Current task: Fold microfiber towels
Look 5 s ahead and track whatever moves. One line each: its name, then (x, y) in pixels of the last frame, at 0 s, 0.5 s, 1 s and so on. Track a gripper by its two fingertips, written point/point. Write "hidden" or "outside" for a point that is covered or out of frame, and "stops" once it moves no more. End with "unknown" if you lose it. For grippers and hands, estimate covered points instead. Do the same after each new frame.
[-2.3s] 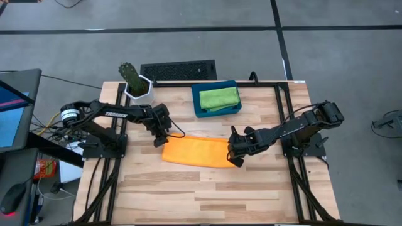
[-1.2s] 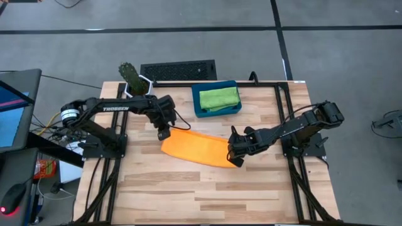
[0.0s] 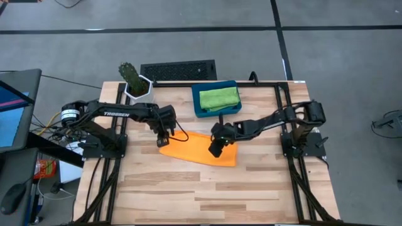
robot's left gripper: (168, 135)/(168, 138) (168, 132)/(169, 137) (173, 127)/(173, 127) (165, 127)/(166, 132) (163, 132)/(167, 138) (168, 133)/(168, 133) (165, 132)/(165, 132) (167, 129)/(167, 129) (172, 129)/(172, 129) stops
robot's right gripper: (211, 144)/(213, 140) (211, 145)/(213, 142) (211, 143)/(213, 139) (214, 144)/(216, 140) (214, 145)/(216, 141) (216, 145)/(219, 141) (217, 144)/(219, 140) (217, 143)/(219, 139) (225, 143)/(227, 139) (231, 141)/(235, 135) (233, 143)/(237, 138)

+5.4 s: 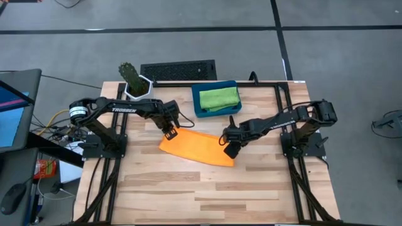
robot's left gripper: (170, 129)/(171, 130) (169, 130)/(170, 131) (169, 130)/(170, 131) (168, 129)/(169, 130) (168, 128)/(171, 133) (170, 130)/(170, 131) (174, 122)/(174, 122) (170, 125)/(170, 125) stops
robot's right gripper: (233, 147)/(236, 142) (233, 144)/(234, 143) (235, 138)/(235, 138) (235, 138)/(236, 138) (234, 137)/(236, 135) (234, 137)/(235, 137) (236, 136)/(237, 136) (237, 137)/(237, 136) (235, 140)/(238, 136) stops

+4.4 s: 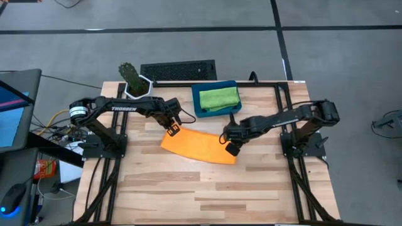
robot's left gripper: (171, 125)/(171, 125) (170, 125)/(170, 125) (170, 125)/(170, 125) (169, 125)/(171, 126) (163, 126)/(165, 128) (173, 138)/(174, 139) (169, 143)/(169, 143) (174, 144)/(174, 144) (184, 139)/(184, 139) (183, 136)/(183, 136) (180, 137)/(180, 137)
robot's right gripper: (234, 141)/(237, 137) (236, 142)/(236, 142) (238, 138)/(238, 138) (222, 142)/(222, 142) (227, 145)/(227, 145) (228, 145)/(229, 145) (232, 144)/(232, 144) (229, 138)/(230, 138) (228, 153)/(228, 153) (236, 155)/(236, 155) (240, 155)/(240, 154)

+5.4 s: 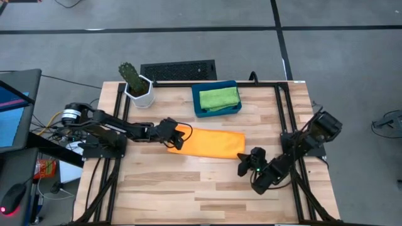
robot's left gripper: (185, 134)/(185, 134) (184, 139)/(184, 139) (187, 139)/(187, 139) (191, 141)/(191, 141) (188, 146)/(188, 146) (193, 140)/(193, 140) (194, 135)/(194, 135) (199, 145)/(199, 145) (204, 136)/(204, 136) stops
robot's right gripper: (238, 154)/(238, 154) (238, 160)/(238, 160) (236, 152)/(237, 152) (241, 149)/(242, 149) (237, 156)/(237, 156) (247, 134)/(247, 133) (245, 130)/(246, 130) (237, 148)/(238, 148) (276, 105)/(277, 104) (252, 134)/(252, 133) (235, 136)/(235, 135)

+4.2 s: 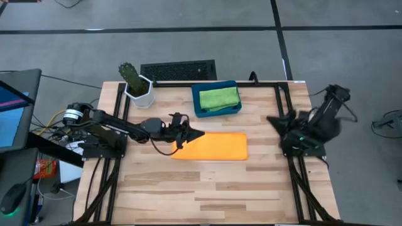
robot's left gripper: (205, 134)/(205, 134) (203, 139)/(204, 140) (200, 136)/(201, 137) (200, 145)/(200, 145) (196, 151)/(196, 151) (196, 153)/(196, 153) (197, 155)/(197, 155) (198, 156)/(198, 156) (197, 149)/(197, 149) stops
robot's right gripper: (268, 117)/(268, 116) (243, 140)/(244, 140) (233, 139)/(233, 138) (238, 149)/(239, 149) (237, 154)/(237, 154) (234, 160)/(235, 160) (246, 145)/(246, 145) (244, 133)/(244, 133) (248, 133)/(249, 133) (255, 147)/(259, 145) (254, 154)/(261, 151)

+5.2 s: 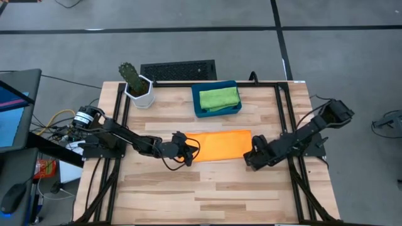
orange microfiber towel: (215, 146) (216, 146) (216, 147) (214, 147) (211, 147) (208, 147) stops
robot's right gripper: (254, 154)/(261, 151) (254, 153)/(260, 150) (252, 156)/(256, 154) (250, 155)/(250, 154) (236, 151)/(236, 151) (227, 155)/(227, 155) (220, 160)/(220, 160) (218, 164)/(220, 161) (214, 165)/(217, 157) (230, 154)/(233, 147) (230, 146)/(235, 141)

